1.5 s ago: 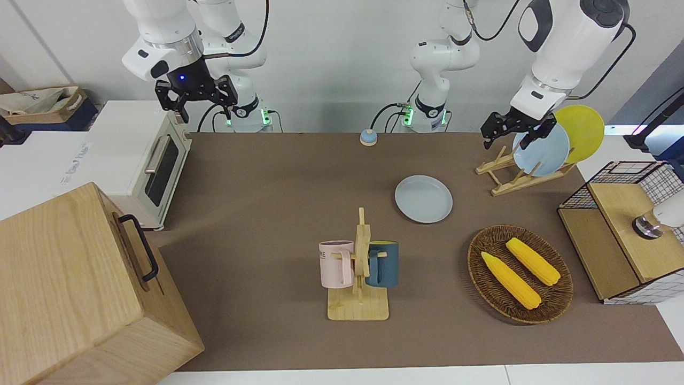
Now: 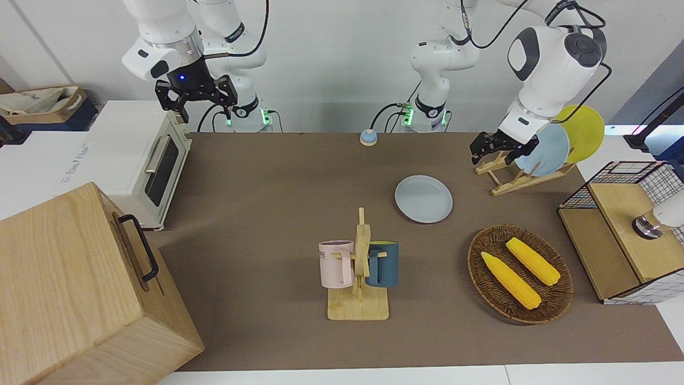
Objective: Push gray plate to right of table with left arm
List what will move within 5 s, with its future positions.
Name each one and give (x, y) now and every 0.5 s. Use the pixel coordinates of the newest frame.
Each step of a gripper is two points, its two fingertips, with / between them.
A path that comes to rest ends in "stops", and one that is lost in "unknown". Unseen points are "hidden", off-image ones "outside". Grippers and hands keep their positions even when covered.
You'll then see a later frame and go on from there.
gray plate: (423, 199) (423, 199) (423, 199) (423, 199) (423, 199) (423, 199) (416, 198) (388, 195) (352, 191) (309, 188) (277, 184)
right gripper: (474, 164)/(507, 165) (461, 176)/(491, 176) (447, 188)/(475, 188) (438, 194)/(466, 194) (441, 198)/(457, 198) (445, 199)/(451, 198) (438, 198)/(442, 197) (410, 195)/(414, 194) (375, 190)/(379, 189) (332, 186)/(335, 185) (300, 181)/(303, 181)

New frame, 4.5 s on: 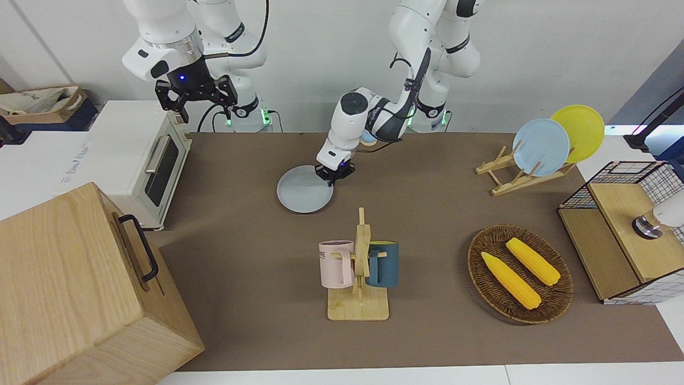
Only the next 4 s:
gray plate: (306, 188) (275, 184) (268, 186) stops
right gripper: (329, 186)/(332, 185) (298, 181)/(301, 181) (290, 184)/(304, 183) (304, 182)/(334, 181) (348, 178)/(378, 180) (398, 169)/(431, 172) (449, 160)/(485, 164) (484, 149)/(522, 154) (494, 142)/(533, 147)

